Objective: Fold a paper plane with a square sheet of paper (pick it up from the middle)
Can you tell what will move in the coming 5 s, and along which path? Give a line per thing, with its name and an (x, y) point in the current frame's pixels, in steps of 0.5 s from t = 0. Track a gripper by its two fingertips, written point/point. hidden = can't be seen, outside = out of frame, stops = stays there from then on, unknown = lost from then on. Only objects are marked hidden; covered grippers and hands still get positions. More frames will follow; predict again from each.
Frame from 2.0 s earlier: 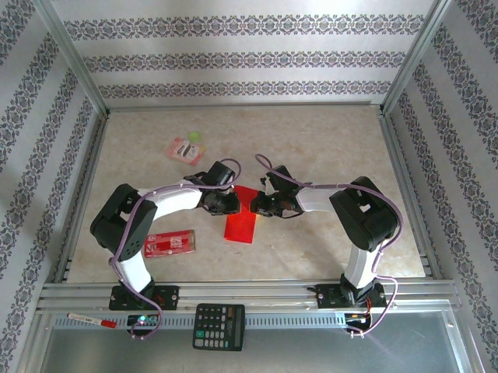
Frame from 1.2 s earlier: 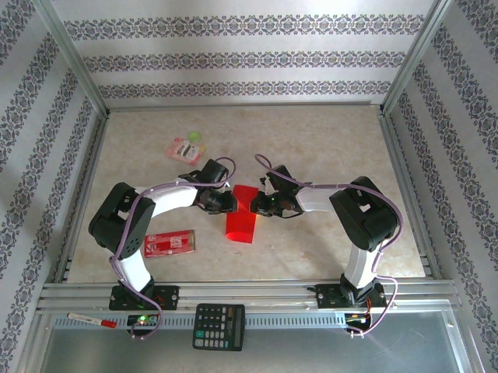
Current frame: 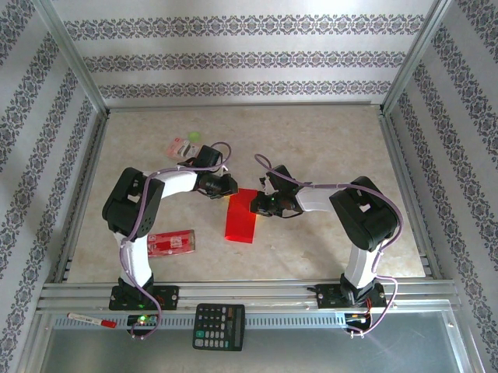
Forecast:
robot's left gripper: (233, 193)/(237, 192) (235, 189)/(239, 187) (230, 193)/(235, 191) (231, 219)/(234, 218) (230, 230)/(234, 229) (228, 234)/(232, 233) (225, 235)/(229, 234) (229, 223)/(232, 222) (229, 209)/(232, 208) (234, 194)/(237, 193) (235, 189)/(238, 187)

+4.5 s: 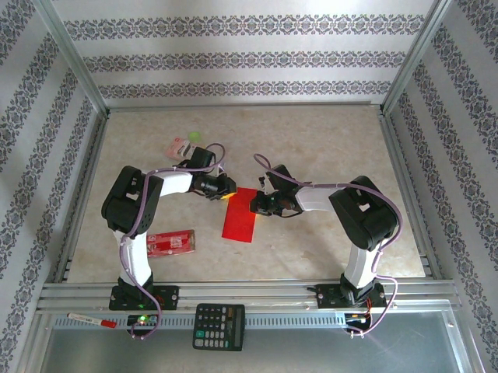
robot's left gripper: (233, 193)/(236, 192) (235, 189)/(238, 187) (227, 189)/(232, 187) (230, 213)/(232, 212) (227, 223)/(229, 223) stops
robot's right gripper: (252, 211)/(253, 211) (252, 211)/(253, 211) (253, 210)/(253, 210) (252, 210)/(253, 210) (252, 210)/(253, 210) (252, 210)/(255, 210) (238, 205)/(239, 205) (228, 209)/(229, 209) (228, 208)/(228, 208) (229, 199)/(229, 199) (232, 188)/(232, 188)

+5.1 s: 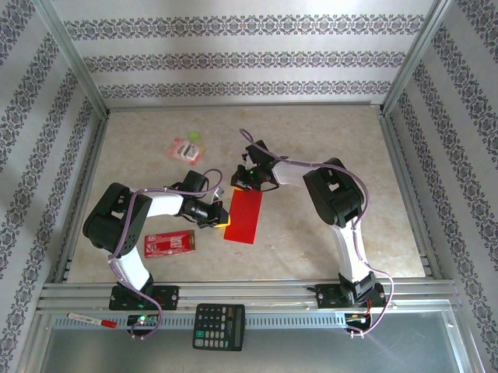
robot's left gripper: (229, 225)/(229, 225) (229, 225)/(229, 225) (229, 224)/(229, 224) (229, 224)/(230, 224) (234, 204)/(234, 204) (231, 213)/(231, 213) (227, 227)/(227, 227) (233, 218)/(233, 218) (231, 230)/(231, 230) (229, 240)/(229, 240) (222, 222)/(226, 221)
robot's right gripper: (234, 185)/(234, 185) (245, 175)/(245, 175) (232, 192)/(233, 192) (235, 195)/(235, 195) (235, 195)/(235, 196) (235, 195)/(235, 195) (235, 196)/(235, 196) (235, 196)/(235, 196) (236, 196)/(236, 196) (235, 196)/(235, 196) (238, 202)/(240, 202)

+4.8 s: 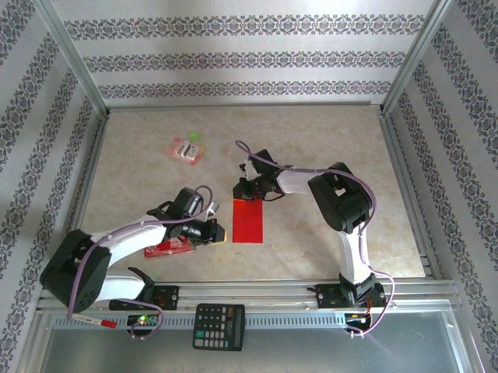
robot's left gripper: (225, 240)/(226, 240) (235, 221)/(237, 221) (248, 206)/(248, 206) stops
robot's right gripper: (235, 197)/(235, 197) (257, 196)/(262, 197) (269, 223)/(279, 223) (260, 235)/(270, 234) (259, 237)/(269, 236) (254, 233)/(264, 232) (252, 229)/(262, 229) (251, 227)/(262, 227) (258, 234)/(270, 234) (259, 239)/(271, 239) (259, 239)/(270, 239)

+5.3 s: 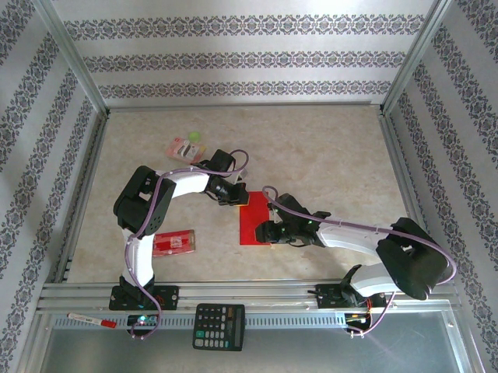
robot's right gripper: (257, 236)/(268, 236) (257, 238)/(267, 238) (251, 232)/(261, 233) (248, 227)/(259, 228) (248, 223)/(258, 224) (246, 222)/(256, 222) (250, 216)/(261, 217) (251, 214)/(262, 215) (253, 208)/(264, 208) (252, 211)/(261, 211) (260, 216)/(270, 217)

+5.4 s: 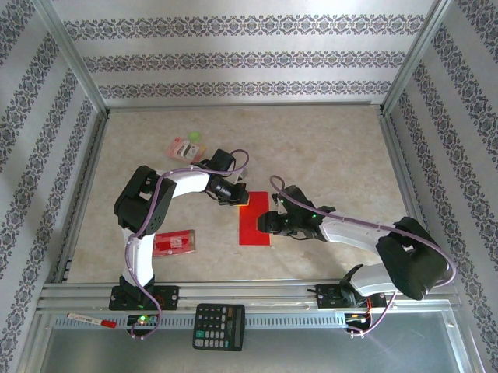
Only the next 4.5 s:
robot's left gripper: (247, 204)/(247, 204) (247, 204)/(247, 204) (247, 204)/(247, 204) (247, 204)/(247, 204) (247, 204)/(247, 204) (237, 207)/(250, 211) (249, 229)/(263, 246) (261, 232)/(261, 234) (263, 233)/(263, 234) (265, 235)/(265, 235)
robot's right gripper: (259, 226)/(269, 227) (259, 231)/(269, 232) (256, 229)/(266, 231) (258, 221)/(265, 224) (262, 212)/(263, 213) (266, 208)/(266, 208) (266, 210)/(266, 210) (267, 211)/(267, 211) (275, 201)/(282, 208) (262, 198)/(268, 202)

